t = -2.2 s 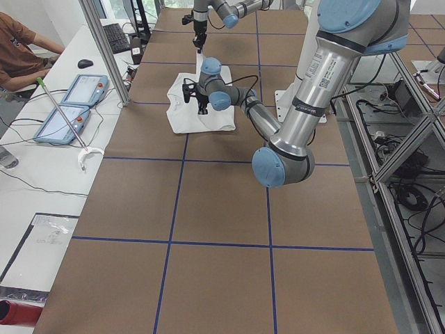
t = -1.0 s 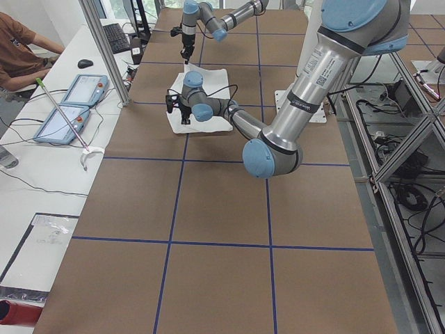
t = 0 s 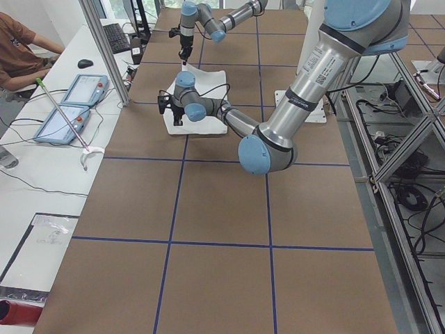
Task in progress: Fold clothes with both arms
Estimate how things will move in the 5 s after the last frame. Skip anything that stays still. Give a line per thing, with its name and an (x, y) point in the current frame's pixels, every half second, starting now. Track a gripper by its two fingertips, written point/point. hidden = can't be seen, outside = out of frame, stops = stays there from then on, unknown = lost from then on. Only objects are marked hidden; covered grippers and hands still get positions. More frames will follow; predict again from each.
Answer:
robot's left gripper: (175, 125)/(175, 124) (173, 123)/(173, 123) (169, 123)/(169, 123) (166, 124)/(166, 124) (166, 124)/(166, 123) (166, 125)/(166, 122) (167, 129)/(165, 115) (168, 127)/(165, 113) stops
robot's right gripper: (185, 65)/(185, 65) (181, 65)/(182, 65) (179, 64)/(179, 64) (177, 65)/(177, 65) (177, 66)/(178, 66) (178, 67)/(180, 66) (177, 68)/(184, 63) (197, 70)/(203, 65) (211, 75)/(217, 69) (217, 77)/(223, 71) (218, 78)/(223, 73)

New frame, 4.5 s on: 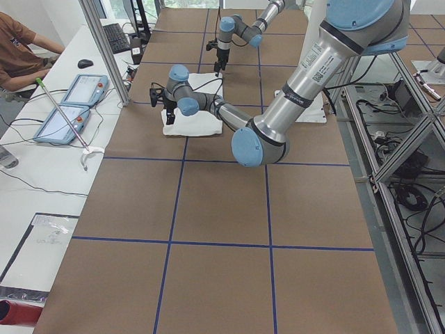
white cloth garment: (193, 104) (193, 104) (193, 104) (196, 100) (201, 94) (209, 89) (225, 83) (240, 79) (249, 78) stops
robot's left gripper: (168, 124)/(166, 110) (168, 124)/(166, 110) (168, 125)/(166, 110) (168, 125)/(166, 111) (167, 125)/(165, 111) (167, 125)/(165, 111) (167, 125)/(165, 110) (168, 125)/(166, 111) (168, 126)/(166, 112) (173, 119)/(172, 104) (207, 108)/(203, 94)
robot's right gripper: (217, 77)/(223, 71) (217, 78)/(223, 73) (218, 78)/(220, 75) (218, 75)/(218, 75) (219, 63)/(219, 62) (232, 55)/(232, 55) (255, 54)/(255, 54) (279, 55)/(279, 54) (287, 59)/(288, 56) (259, 60)/(264, 53) (232, 45)/(237, 40)

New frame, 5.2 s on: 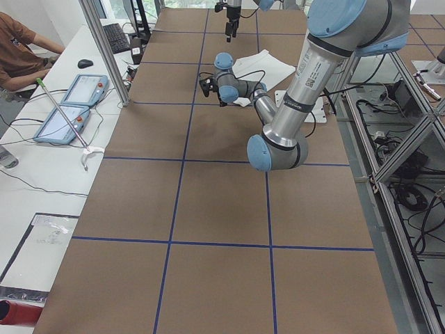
white cloth garment: (251, 77) (251, 77) (251, 77) (251, 77) (251, 77) (250, 78) (236, 86) (222, 94) (215, 97) (208, 99) (205, 100)
robot's left gripper: (221, 106)/(215, 93) (239, 106)/(233, 94) (246, 108)/(239, 97) (245, 107)/(240, 99) (243, 105)/(241, 101) (240, 103)/(240, 103) (221, 108)/(221, 108) (192, 117)/(191, 117) (169, 114)/(168, 114) (160, 106)/(160, 106) (157, 109)/(158, 102)

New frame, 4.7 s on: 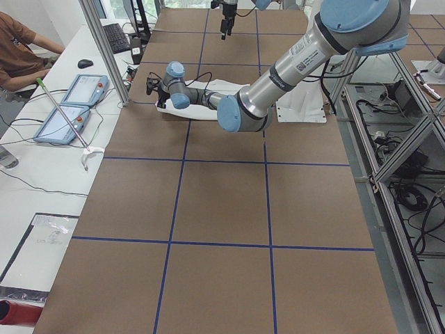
robot's left gripper: (159, 106)/(159, 106) (155, 111)/(156, 99) (152, 115)/(156, 101) (157, 118)/(162, 103) (158, 113)/(164, 99) stops
robot's right gripper: (224, 40)/(229, 36) (220, 44)/(225, 39) (212, 54)/(217, 47) (198, 69)/(202, 60) (179, 80)/(184, 70) (170, 82)/(174, 71) (167, 84)/(170, 74) (168, 86)/(171, 75) (169, 87)/(172, 76) (171, 87)/(173, 76) (173, 86)/(176, 74)

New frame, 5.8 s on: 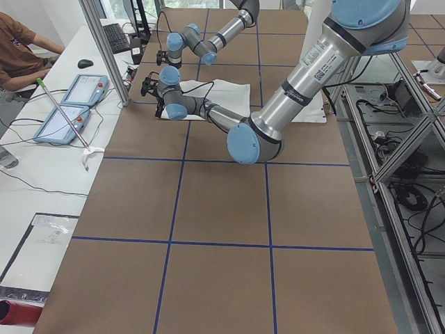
robot's right gripper: (175, 82)/(177, 70) (175, 84)/(177, 72) (177, 86)/(178, 74) (180, 84)/(181, 73) (181, 80)/(182, 68) (181, 77)/(181, 65) (181, 80)/(182, 69) (188, 85)/(189, 74) (194, 85)/(195, 73) (200, 82)/(201, 70) (203, 83)/(204, 70)

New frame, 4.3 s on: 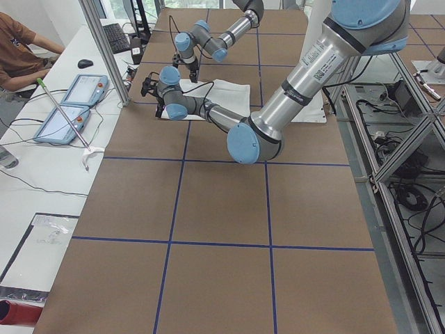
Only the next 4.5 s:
robot's right gripper: (197, 83)/(198, 71) (202, 83)/(203, 70) (204, 82)/(205, 69) (208, 78)/(208, 66) (210, 79)/(210, 68) (216, 84)/(216, 72) (222, 87)/(222, 75) (230, 82)/(230, 70) (234, 80)/(234, 69) (233, 72)/(233, 62)

